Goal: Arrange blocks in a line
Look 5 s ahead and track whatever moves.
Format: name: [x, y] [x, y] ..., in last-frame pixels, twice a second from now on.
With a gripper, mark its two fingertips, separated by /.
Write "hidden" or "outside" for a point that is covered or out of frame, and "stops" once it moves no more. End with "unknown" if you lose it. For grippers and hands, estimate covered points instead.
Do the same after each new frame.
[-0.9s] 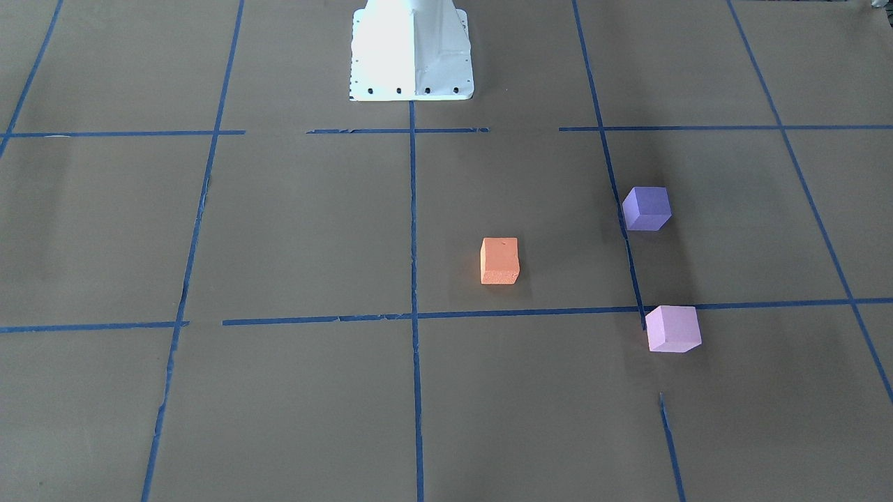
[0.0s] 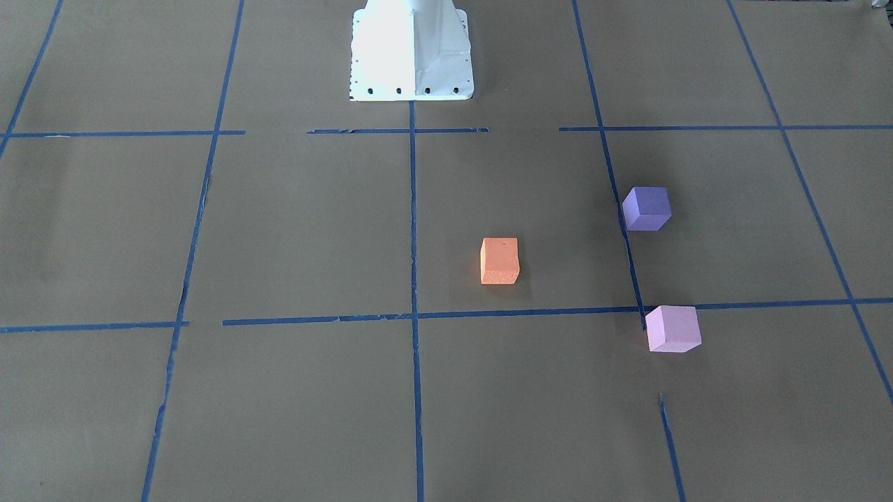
orange block: [500, 261] [500, 261] [500, 261] [500, 261] [500, 261] [500, 261] [517, 263] [545, 266] [611, 265] [658, 264] [659, 265]
robot's left gripper: outside [826, 272]/[769, 255] [642, 288]/[587, 281] [557, 282]/[505, 281] [534, 270]/[484, 272] [522, 263]/[474, 265] [521, 264]/[477, 266] [537, 267]/[508, 269] [647, 268]/[617, 269] [669, 269]/[641, 269] [681, 267]/[637, 267]

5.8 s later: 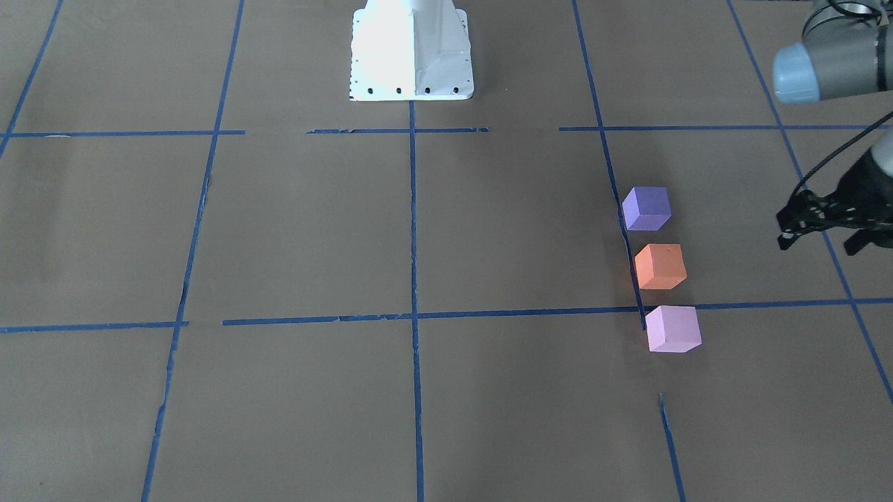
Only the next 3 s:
robot's left gripper: [843, 252]/[781, 247] outside outside outside stops

